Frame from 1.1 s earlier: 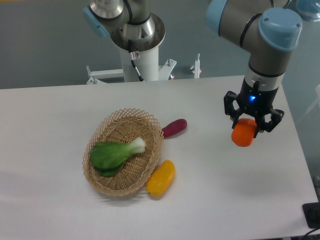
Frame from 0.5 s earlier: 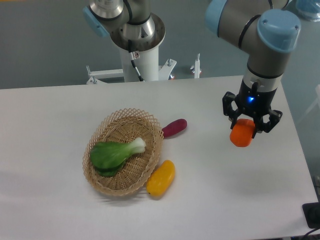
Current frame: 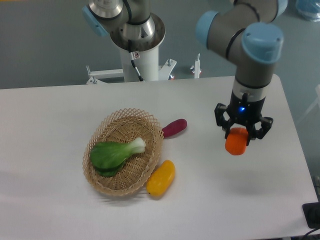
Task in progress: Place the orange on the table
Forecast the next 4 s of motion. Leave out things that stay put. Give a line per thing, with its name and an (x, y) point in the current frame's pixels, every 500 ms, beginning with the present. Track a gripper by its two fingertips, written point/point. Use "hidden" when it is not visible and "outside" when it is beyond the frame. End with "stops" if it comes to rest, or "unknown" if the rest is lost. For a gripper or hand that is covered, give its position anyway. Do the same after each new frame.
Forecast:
orange: (237, 141) (226, 151) (213, 158) (206, 160) (203, 161) (201, 161) stops
gripper: (246, 143)/(228, 137) (236, 153)/(219, 148) (218, 160)/(204, 153) (214, 162)/(199, 155) (214, 165)/(197, 156) (219, 165)/(195, 153) (231, 162)/(205, 150) (251, 154)/(222, 140) (254, 151)/(225, 138)

